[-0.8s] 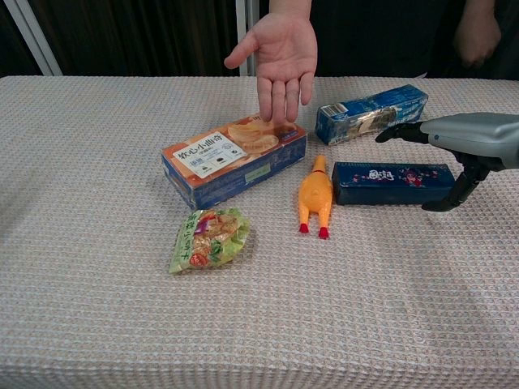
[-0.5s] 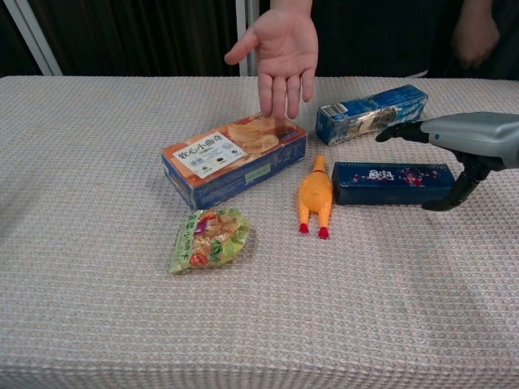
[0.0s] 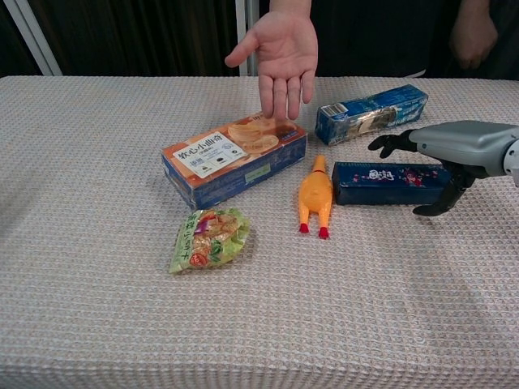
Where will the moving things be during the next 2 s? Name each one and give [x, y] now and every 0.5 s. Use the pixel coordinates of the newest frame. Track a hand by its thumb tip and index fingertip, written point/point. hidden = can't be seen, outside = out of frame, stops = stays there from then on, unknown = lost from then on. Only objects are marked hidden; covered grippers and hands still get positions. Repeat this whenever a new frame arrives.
dark blue cookie box with cartoon figure: [394, 183] [392, 161] [333, 93] [286, 39] [286, 45]
robot hand: [414, 211]/[369, 148] [401, 182]/[378, 146] [342, 115]/[323, 75] [301, 57]/[288, 15] [323, 33]/[319, 0]
human hand on the left: [227, 63]/[268, 117] [227, 66]/[267, 119] [224, 63]/[270, 101] [221, 61]/[271, 85] [221, 62]/[271, 81]

